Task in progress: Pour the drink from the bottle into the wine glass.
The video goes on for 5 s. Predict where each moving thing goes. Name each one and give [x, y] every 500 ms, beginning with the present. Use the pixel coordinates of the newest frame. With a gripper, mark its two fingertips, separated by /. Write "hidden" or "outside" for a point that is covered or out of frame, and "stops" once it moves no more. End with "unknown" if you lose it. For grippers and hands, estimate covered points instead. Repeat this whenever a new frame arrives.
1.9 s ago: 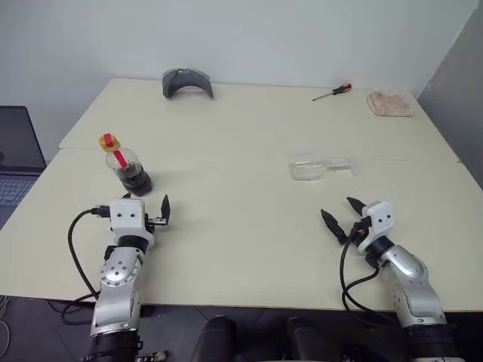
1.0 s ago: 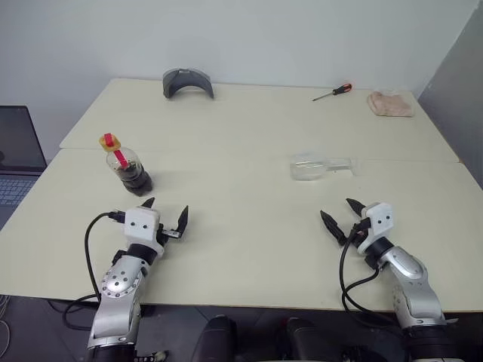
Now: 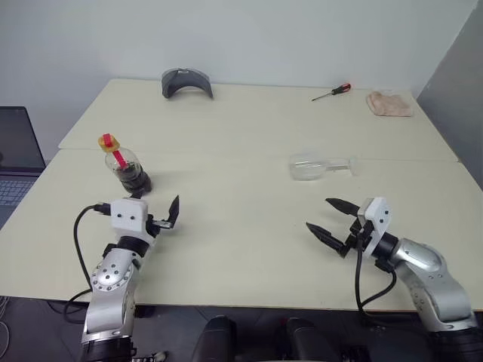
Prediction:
clear plastic drink bottle: [128, 168] [128, 168] [128, 168] [128, 168] [128, 168] [128, 166] [143, 166] [178, 167] [261, 204] [283, 216] [285, 218]
yellow bottle cap with red tape: [109, 142] [109, 142] [110, 141] [110, 141] [110, 141] [111, 140] [127, 139] [167, 137] [266, 176] [291, 192] [294, 194]
left gripper: [143, 189]/[178, 195] [115, 194]/[152, 195] [115, 187]/[151, 188] [116, 173]/[151, 173] [112, 166]/[148, 166] [116, 167]/[151, 166] [132, 164]/[164, 163] [169, 163]/[193, 164] [269, 196]/[278, 210] [293, 210]/[298, 225] [296, 212]/[300, 227]
right gripper: [306, 222]/[325, 199] [294, 227]/[309, 198] [287, 228]/[300, 196] [284, 224]/[297, 193] [281, 221]/[294, 190] [276, 221]/[291, 189] [275, 221]/[290, 190] [279, 221]/[295, 190] [294, 222]/[309, 188] [272, 200]/[294, 169] [276, 198]/[291, 176]

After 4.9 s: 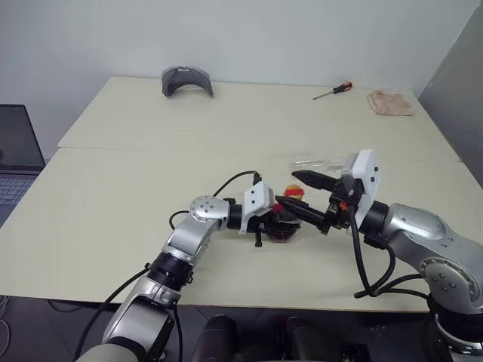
clear plastic drink bottle: [285, 217] [286, 219] [296, 211] [304, 203] [305, 202] [304, 203] [303, 209] [305, 213] [309, 212] stops
yellow bottle cap with red tape: [294, 193] [297, 198] [307, 191] [313, 182] [313, 180] [313, 181] [312, 186] [317, 189] [323, 189] [323, 192] [321, 195]
left gripper: [296, 212]/[300, 226] [297, 215]/[301, 229] [306, 207]/[312, 221] [311, 199]/[319, 213] [310, 197]/[319, 211] [311, 197]/[319, 211] [310, 203]/[318, 217] [315, 206]/[322, 220] [321, 206]/[327, 221] stops
right gripper: [275, 197]/[291, 173] [283, 202]/[289, 184] [294, 202]/[297, 177] [293, 193]/[314, 168] [293, 184]/[319, 167] [299, 177]/[315, 167] [302, 185]/[309, 173] [309, 196]/[321, 174] [303, 186]/[328, 162] [313, 192]/[341, 170] [332, 218]/[355, 192]

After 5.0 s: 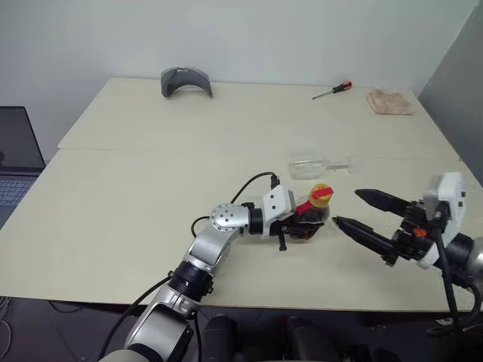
clear plastic drink bottle: [309, 214] [309, 213] [309, 213] [300, 201] [242, 176] [192, 156] [180, 152] stops
yellow bottle cap with red tape: [321, 195] [322, 193] [302, 256] [287, 267] stops
left gripper: [320, 209]/[325, 224] [321, 208]/[325, 223] [320, 209]/[325, 223] [307, 195]/[315, 208] [237, 172]/[255, 179] [180, 155]/[203, 157] [169, 154]/[196, 156] [170, 161]/[204, 165] [177, 173]/[210, 181] [200, 175]/[227, 194] [225, 168]/[247, 194]
right gripper: [332, 218]/[355, 192] [319, 203]/[343, 179] [333, 208]/[356, 186] [332, 200]/[355, 179] [295, 206]/[314, 179] [261, 215]/[275, 182] [249, 219]/[261, 185] [258, 219]/[270, 186] [286, 219]/[301, 188] [313, 207]/[333, 178] [329, 187]/[346, 160]

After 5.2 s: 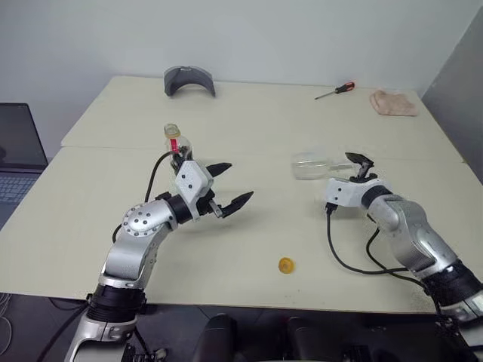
clear wine glass: [320, 166] [320, 166] [318, 164] [323, 138] [280, 160] [275, 161] [278, 161] [281, 161] stops
left gripper: [232, 164]/[254, 192] [242, 164]/[263, 191] [248, 163]/[269, 190] [229, 170]/[251, 194] [211, 179]/[232, 207] [210, 167]/[232, 195] [206, 164]/[228, 191] [192, 171]/[216, 194] [162, 176]/[193, 190] [148, 169]/[183, 177] [161, 160]/[193, 168]
right gripper: [332, 179]/[346, 153] [332, 172]/[340, 152] [332, 164]/[334, 152] [337, 144]/[340, 138] [271, 175]/[281, 173] [268, 177]/[278, 175] [265, 181]/[281, 173] [267, 195]/[289, 176] [281, 216]/[297, 186] [280, 225]/[294, 193] [279, 228]/[293, 195]

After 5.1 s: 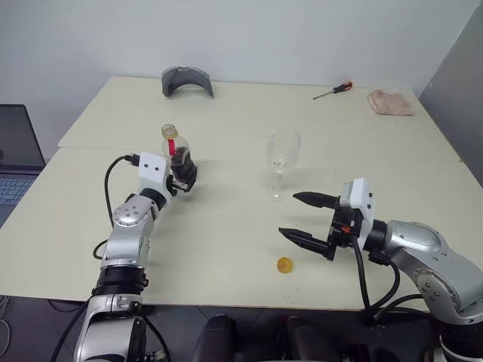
clear plastic drink bottle: [179, 154] [179, 154] [188, 146] [211, 128] [230, 121] [249, 114] [256, 109] [258, 106] [260, 102] stops
left gripper: [165, 158]/[196, 166] [166, 156]/[198, 161] [177, 146]/[205, 151] [202, 125]/[223, 131] [220, 114]/[235, 125] [239, 102]/[248, 119] [247, 94]/[254, 112] [249, 88]/[255, 106] [254, 86]/[261, 101] stops
right gripper: [278, 228]/[293, 195] [277, 226]/[292, 194] [279, 219]/[297, 188] [284, 201]/[305, 172] [283, 183]/[308, 159] [282, 166]/[311, 147] stops

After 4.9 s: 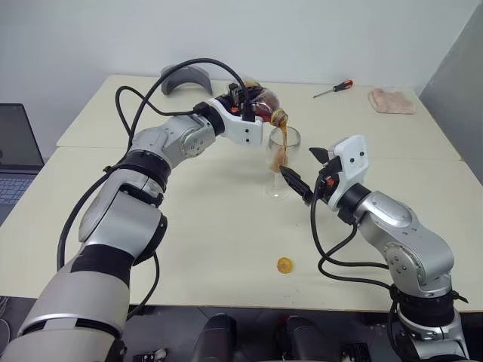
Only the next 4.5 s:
left gripper: [254, 86]/[260, 100] [252, 87]/[258, 101] [251, 86]/[257, 100] [251, 84]/[257, 98] [250, 84]/[256, 98] [250, 83]/[256, 97] [250, 83]/[256, 98] [251, 83]/[257, 99] [252, 84]/[258, 100] [240, 90]/[255, 105]
right gripper: [279, 165]/[309, 148] [279, 168]/[308, 151] [277, 170]/[306, 153] [277, 171]/[306, 154] [280, 168]/[310, 149] [280, 167]/[310, 148] [280, 166]/[310, 146] [280, 166]/[310, 146] [279, 166]/[309, 146] [275, 174]/[305, 152]

